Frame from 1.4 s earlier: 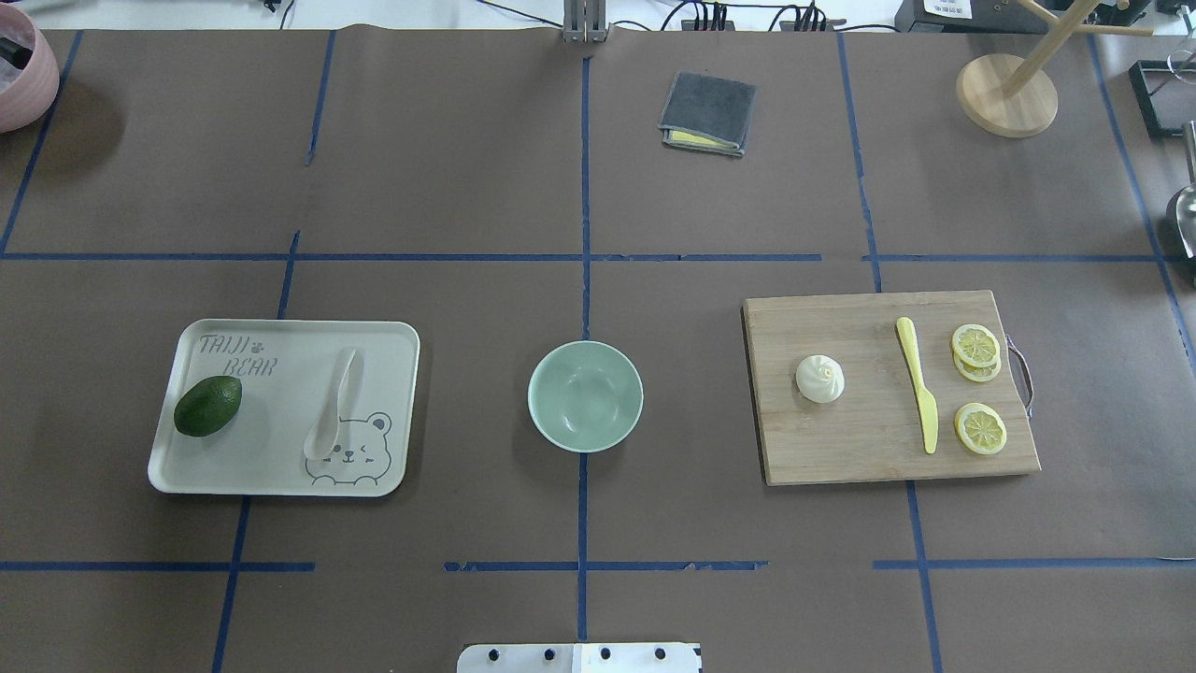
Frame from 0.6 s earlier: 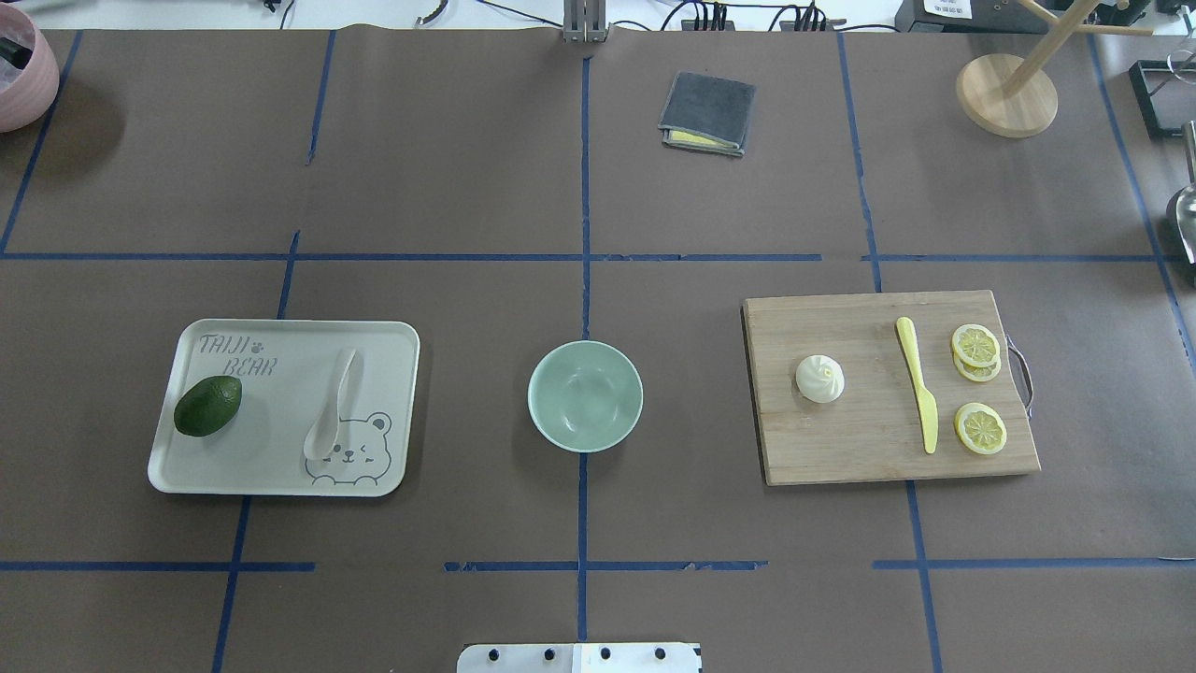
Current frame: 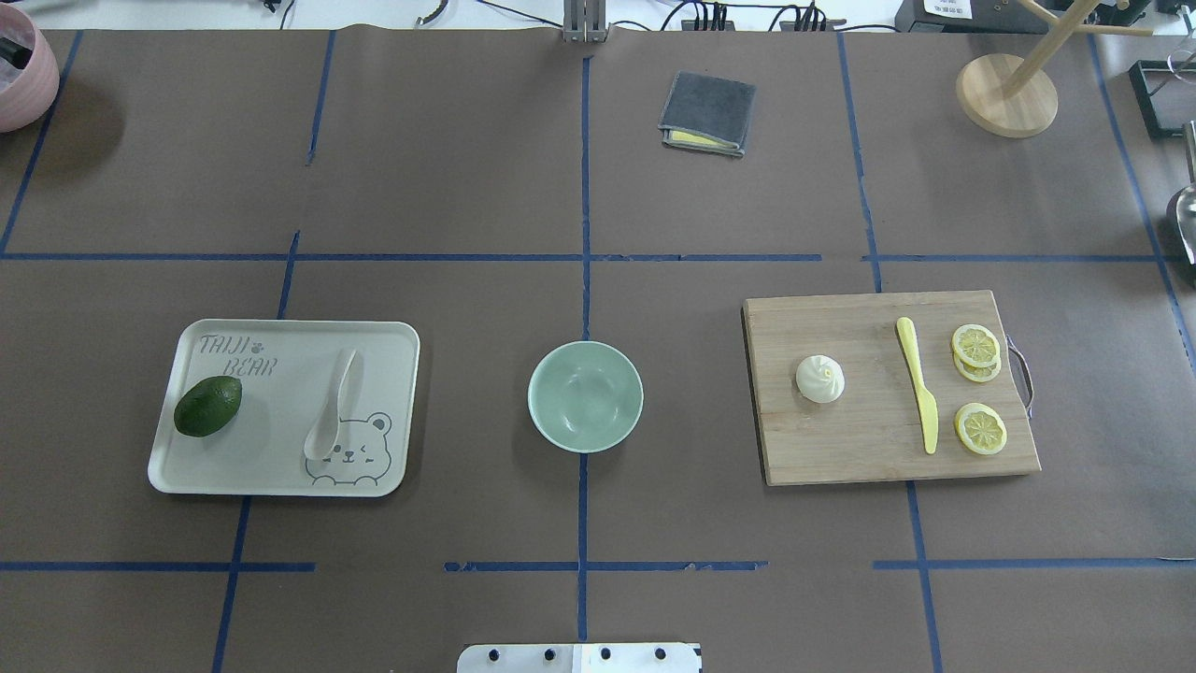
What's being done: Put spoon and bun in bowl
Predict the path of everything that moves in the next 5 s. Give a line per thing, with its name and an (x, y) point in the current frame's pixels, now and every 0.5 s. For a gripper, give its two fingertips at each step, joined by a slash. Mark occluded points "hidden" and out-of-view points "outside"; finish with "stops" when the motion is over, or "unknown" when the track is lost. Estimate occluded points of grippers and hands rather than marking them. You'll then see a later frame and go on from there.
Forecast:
white soup spoon: (331, 408) (331, 408) (331, 408) (330, 408) (328, 408) (354, 399) (469, 359) (570, 344) (577, 361) (583, 378) (585, 381)
robot's left gripper: outside (126, 275)/(179, 302) (274, 328)/(336, 341) (302, 368)/(365, 378) (323, 381)/(353, 386) (370, 367)/(381, 368) (493, 320)/(506, 320) (564, 315)/(577, 314) (558, 319)/(591, 319) (472, 304)/(539, 312) (436, 304)/(502, 315)
robot's right gripper: (1185, 284)/outside (1183, 283)/outside (1172, 286)/outside (1160, 291)/outside (1158, 292)/outside (1158, 291)/outside (1146, 285)/outside (1096, 291)/(1154, 284) (1018, 307)/(1075, 305) (890, 330)/(948, 339) (790, 389)/(851, 398)

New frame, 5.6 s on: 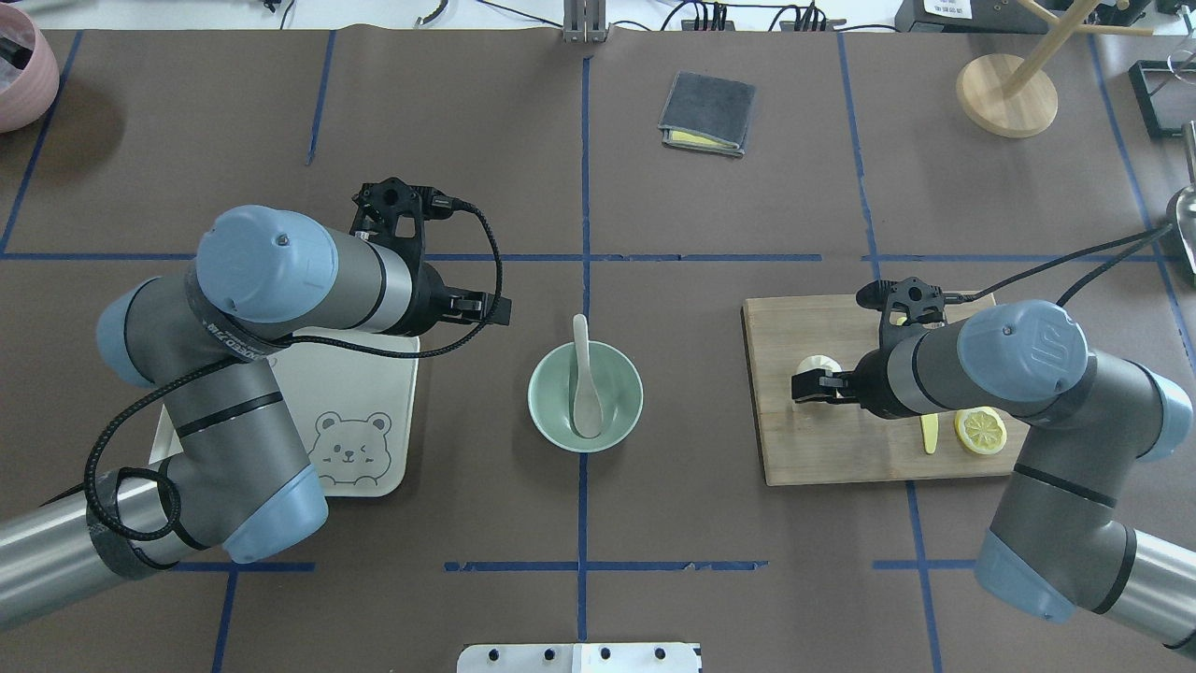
white round bun: (819, 378) (823, 373) (819, 368) (706, 371) (634, 382) (597, 405) (587, 413) stops
robot's left gripper: (435, 307)/(502, 314) (438, 307)/(505, 311) (437, 306)/(504, 310) (390, 298)/(457, 307) (336, 265)/(402, 278) (332, 261)/(399, 275) (301, 253)/(368, 270) (111, 193)/(177, 228) outside outside outside
robot's right gripper: (790, 398)/(851, 404) (800, 386)/(840, 390) (805, 379)/(814, 380) (711, 368)/(717, 369) (592, 406)/(599, 407) (559, 409)/(588, 413) (619, 387)/(658, 394) (866, 306)/(939, 307) (1135, 260)/outside outside outside

